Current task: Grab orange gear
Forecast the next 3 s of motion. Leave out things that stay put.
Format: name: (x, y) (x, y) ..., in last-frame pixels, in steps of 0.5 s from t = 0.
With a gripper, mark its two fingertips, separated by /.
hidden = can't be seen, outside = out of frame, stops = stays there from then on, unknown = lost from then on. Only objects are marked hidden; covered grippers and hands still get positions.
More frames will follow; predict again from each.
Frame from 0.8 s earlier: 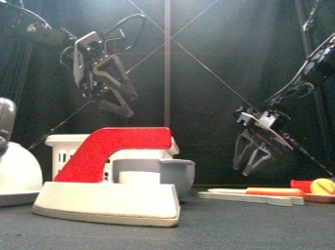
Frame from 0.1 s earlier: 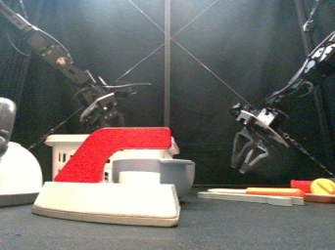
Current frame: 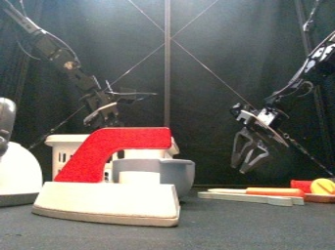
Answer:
robot's left gripper: (115, 158)/(124, 158) (119, 163)/(127, 164) (120, 170)/(128, 171) (122, 177)/(130, 179) (118, 180)/(128, 181) (116, 182)/(126, 182) (117, 175)/(125, 175)

